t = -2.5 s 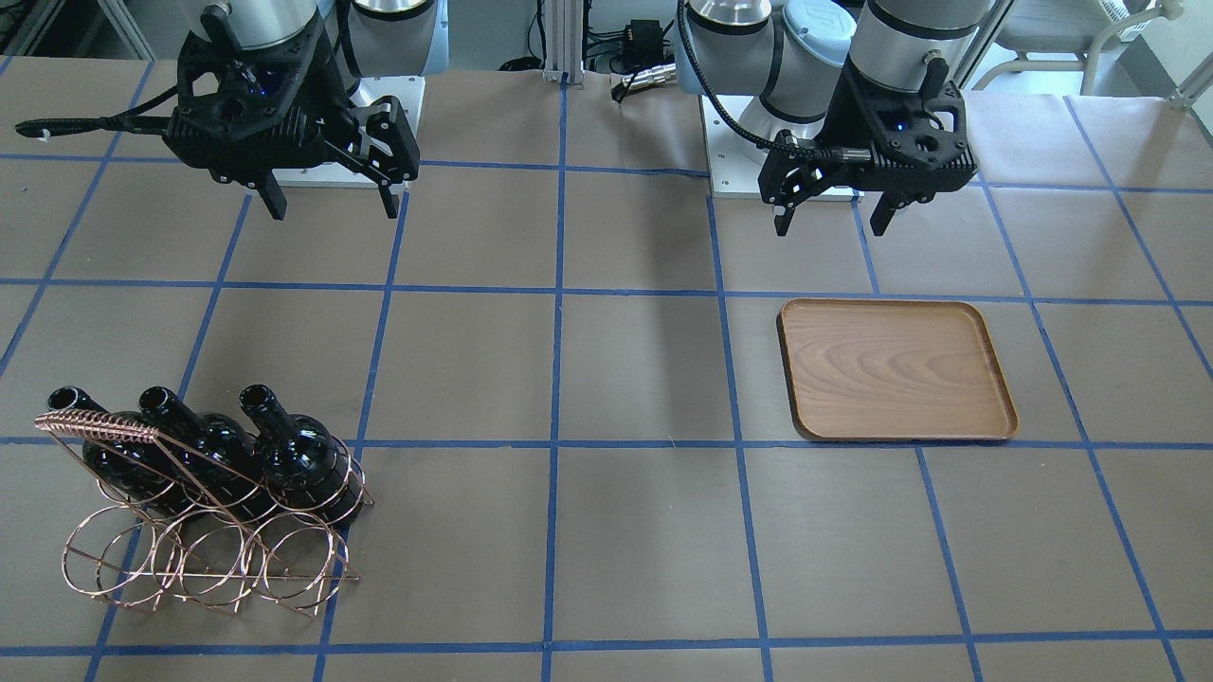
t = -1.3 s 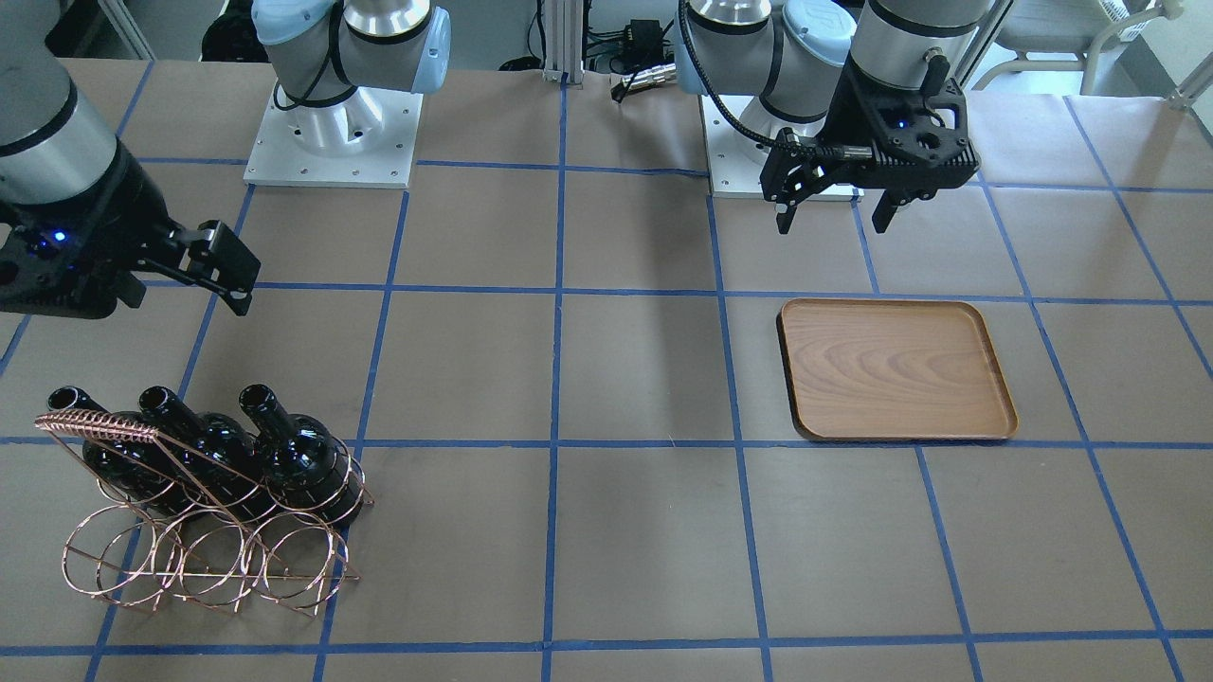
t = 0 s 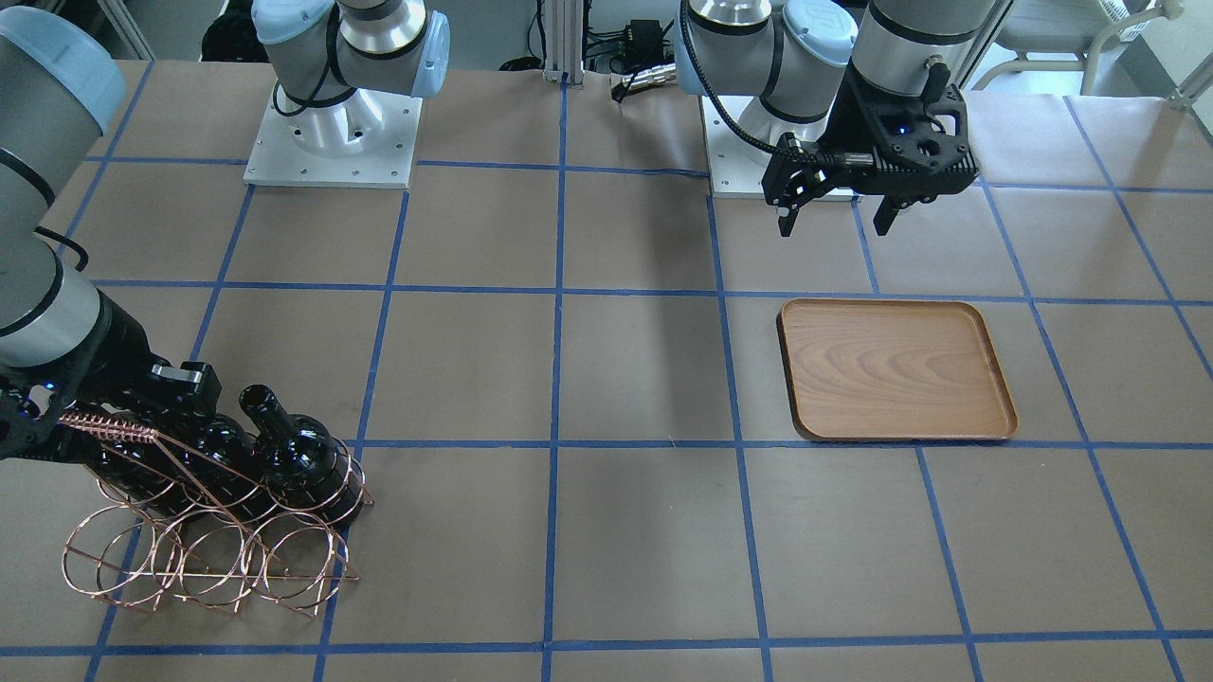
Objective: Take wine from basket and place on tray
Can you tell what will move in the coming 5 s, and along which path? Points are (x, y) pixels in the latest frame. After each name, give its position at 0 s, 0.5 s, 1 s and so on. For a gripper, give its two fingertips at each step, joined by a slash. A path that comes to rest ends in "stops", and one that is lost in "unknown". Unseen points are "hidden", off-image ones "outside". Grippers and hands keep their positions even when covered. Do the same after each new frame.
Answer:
dark wine bottle: (214, 453) (214, 453) (271, 395) (336, 328) (440, 298) (585, 324) (640, 326) stops
robot's left gripper: (873, 231)/(786, 233) (873, 228)/(786, 229) (876, 226)/(788, 227) (876, 226)/(788, 227) (904, 228)/(816, 230) (952, 221)/(863, 222) (1003, 222)/(914, 222) (1004, 221)/(915, 221) (996, 223)/(908, 221) (938, 233)/(853, 228) (787, 214)/(703, 202)
robot's right gripper: (212, 419)/(156, 414) (194, 418)/(162, 415) (153, 341)/(113, 338) (241, 234)/(201, 234) (442, 238)/(407, 238) (617, 273)/(587, 269) (666, 281)/(638, 276) (672, 273)/(645, 269) (679, 268)/(614, 261) (541, 243)/(450, 232) (380, 251)/(277, 235)

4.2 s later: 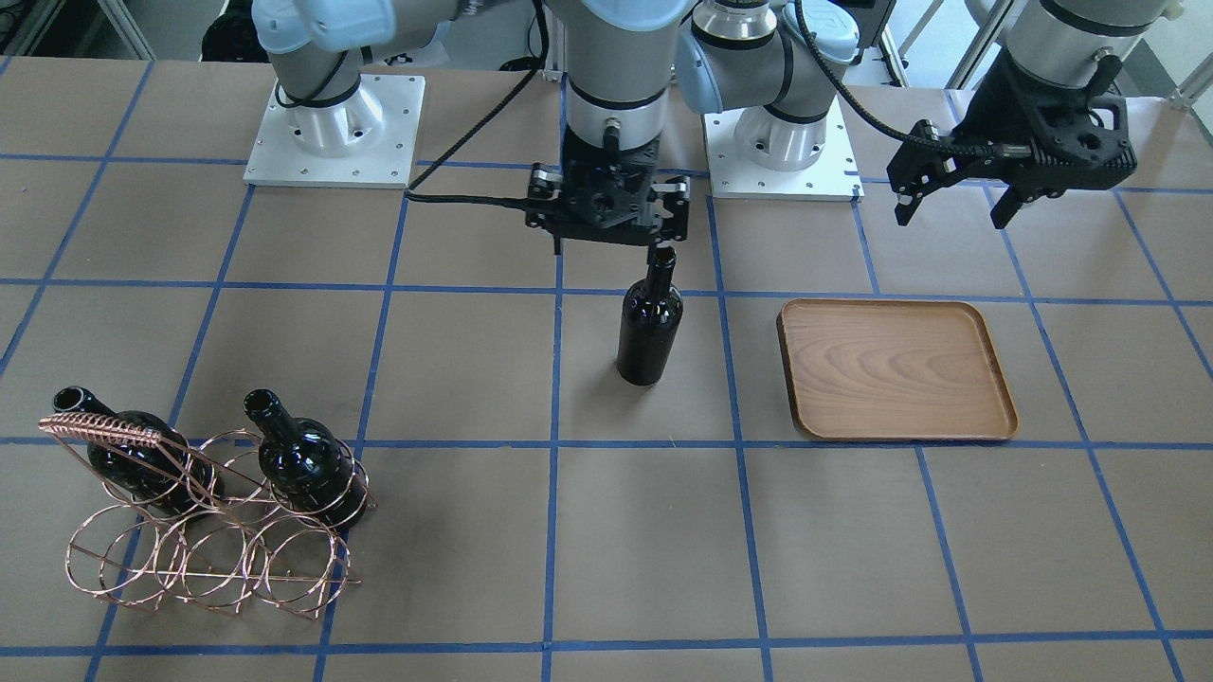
dark wine bottle: (648, 326) (648, 326) (648, 326) (648, 326) (648, 326) (644, 324) (637, 322) (694, 333) (761, 345) (852, 334) (928, 321)
robot's left gripper: (989, 225)/(901, 222) (878, 230)/(794, 223) (748, 211)/(664, 197) (711, 239)/(634, 222) (687, 273)/(615, 254) (680, 281)/(617, 261) (661, 279)/(633, 270) (670, 281)/(644, 272) (782, 297)/(753, 289) (928, 302)/(900, 292) (979, 284)/(952, 275)
robot's right gripper: (644, 260)/(562, 251) (473, 243)/(376, 231) (352, 251)/(248, 233) (362, 248)/(260, 233) (367, 238)/(264, 232) (373, 233)/(269, 232) stops

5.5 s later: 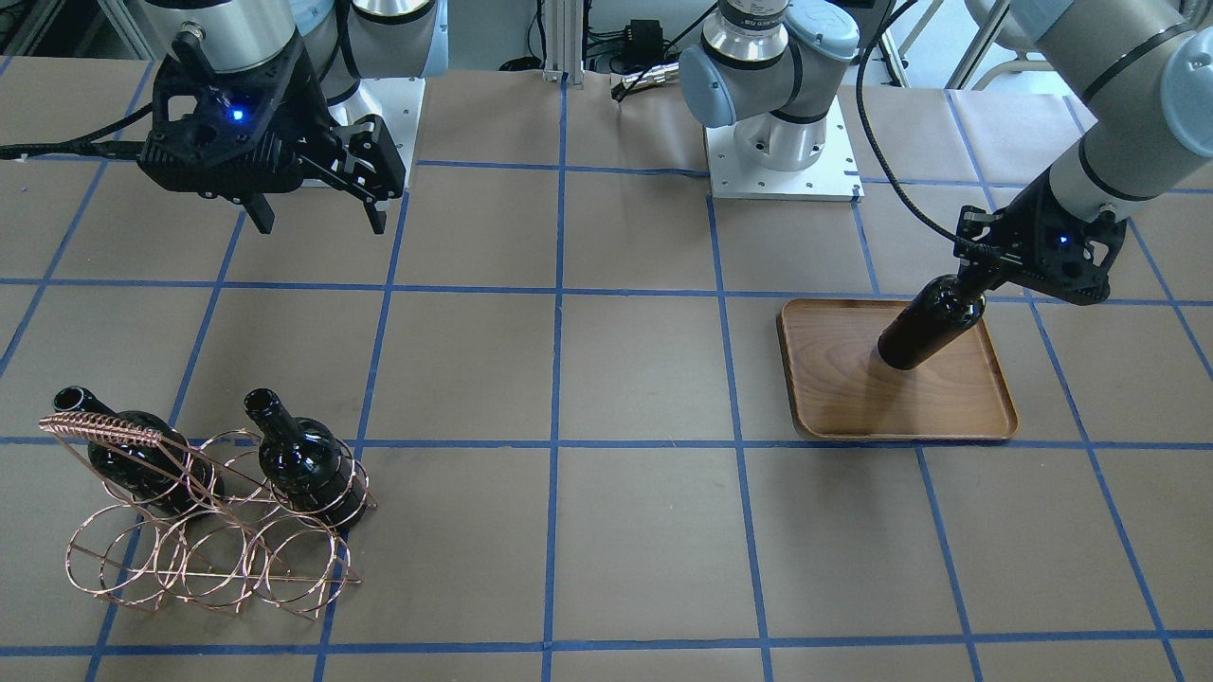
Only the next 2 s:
robot's left gripper: (987, 283)/(961, 275) (988, 289)/(962, 280) (1021, 267)/(951, 248) (1027, 205)/(940, 198) (943, 197)/(853, 195)

